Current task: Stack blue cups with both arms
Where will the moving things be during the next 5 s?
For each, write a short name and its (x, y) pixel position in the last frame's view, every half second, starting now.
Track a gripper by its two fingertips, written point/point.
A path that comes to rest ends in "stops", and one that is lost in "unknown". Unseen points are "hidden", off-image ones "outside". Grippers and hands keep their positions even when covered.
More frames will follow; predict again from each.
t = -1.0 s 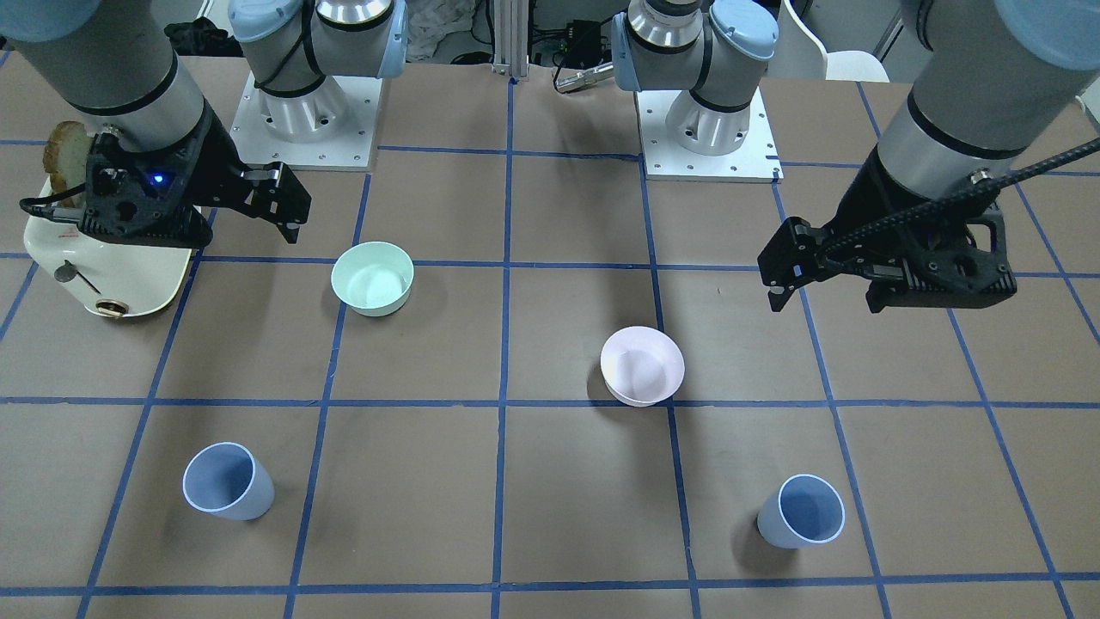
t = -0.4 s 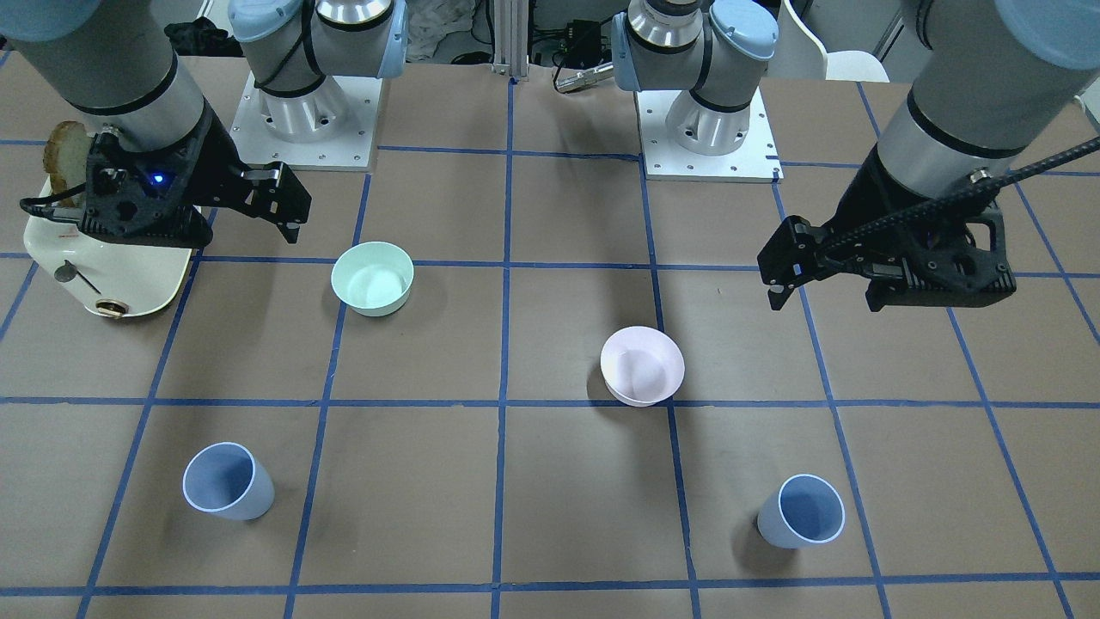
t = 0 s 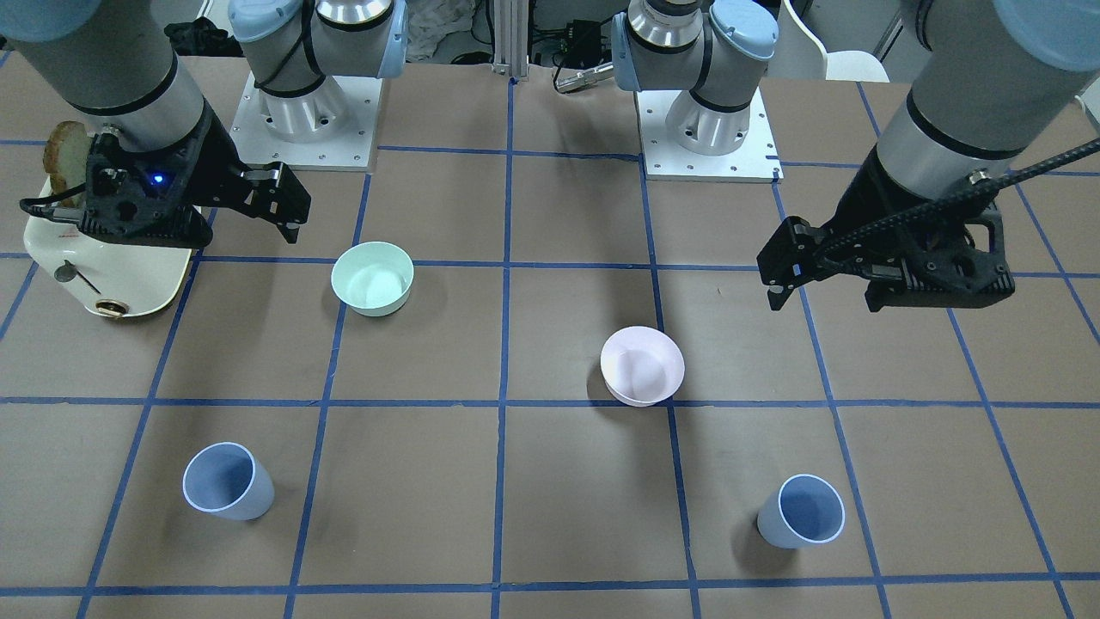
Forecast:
blue cup: (801, 512) (801, 512) (800, 513) (774, 516) (748, 520) (612, 493) (504, 469) (500, 467) stops
blue cup: (227, 481) (227, 481) (227, 481) (227, 481) (227, 481) (227, 481) (226, 481) (225, 480) (224, 479) (250, 472) (351, 448)
robot's left gripper: (865, 311)/(776, 309) (860, 374)/(772, 371) (821, 499)/(746, 497) (798, 511)/(746, 509) (747, 513)/(743, 513) (575, 496)/(571, 496) (464, 457)/(461, 457) (495, 464)/(464, 461) (579, 353)/(496, 350) (679, 272)/(600, 275) (772, 269)/(689, 270)
robot's right gripper: (293, 238)/(208, 233) (293, 239)/(208, 234) (282, 258)/(196, 253) (264, 301)/(176, 294) (191, 418)/(101, 415) (191, 481)/(107, 480) (212, 484)/(134, 483) (228, 486)/(155, 486) (212, 488)/(193, 488) (210, 478)/(206, 478) (318, 449)/(314, 449)

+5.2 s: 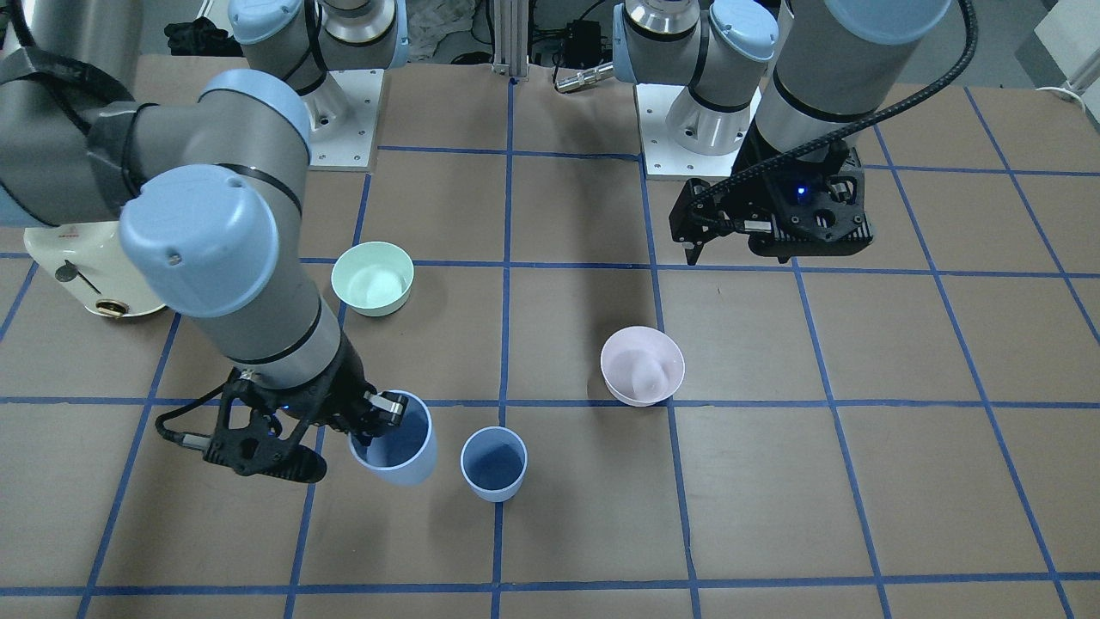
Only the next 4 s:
blue cup: (394, 438) (427, 434) (460, 430) (480, 432) (484, 440) (489, 449) stops
robot's right gripper: (367, 437)/(363, 436) (433, 417)/(430, 416) (448, 423)/(445, 422) (452, 425)/(449, 425) (460, 431)/(445, 428) (474, 442)/(404, 426) (409, 443)/(328, 427) (319, 360)/(233, 355) (287, 281)/(202, 273)

